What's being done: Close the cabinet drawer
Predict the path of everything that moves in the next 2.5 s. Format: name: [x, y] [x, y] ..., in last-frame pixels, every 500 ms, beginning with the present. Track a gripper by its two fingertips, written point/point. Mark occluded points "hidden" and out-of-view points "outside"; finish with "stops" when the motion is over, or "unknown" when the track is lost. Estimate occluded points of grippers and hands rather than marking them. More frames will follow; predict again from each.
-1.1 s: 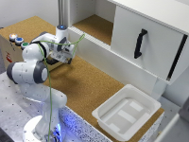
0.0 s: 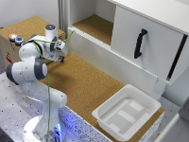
gripper: [56, 56]/[56, 56] [62, 56]/[62, 56] [66, 55]/[62, 53] [69, 55]/[60, 53] stops

